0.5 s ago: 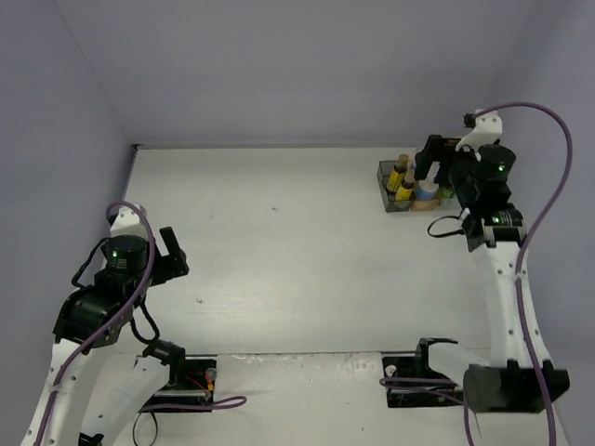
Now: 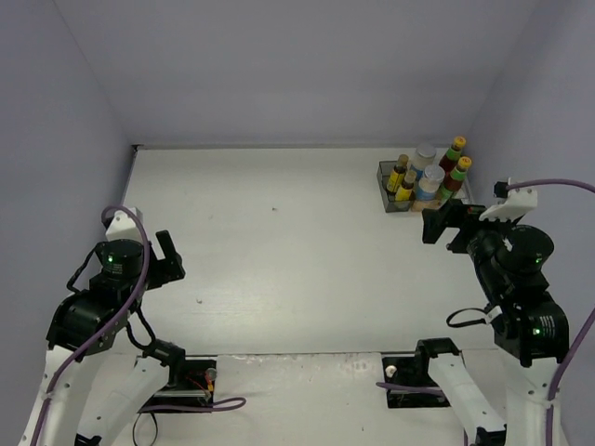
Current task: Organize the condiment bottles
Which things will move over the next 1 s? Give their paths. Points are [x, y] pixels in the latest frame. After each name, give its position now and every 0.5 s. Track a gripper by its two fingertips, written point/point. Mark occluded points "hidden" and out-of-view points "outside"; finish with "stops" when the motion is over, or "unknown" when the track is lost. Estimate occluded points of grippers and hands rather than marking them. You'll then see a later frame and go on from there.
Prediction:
robot's left gripper: [147, 264]/[181, 257] [139, 276]/[173, 269] [134, 282]/[168, 272]
robot's right gripper: [424, 211]/[463, 214] [428, 244]/[468, 246] [433, 259]/[474, 260]

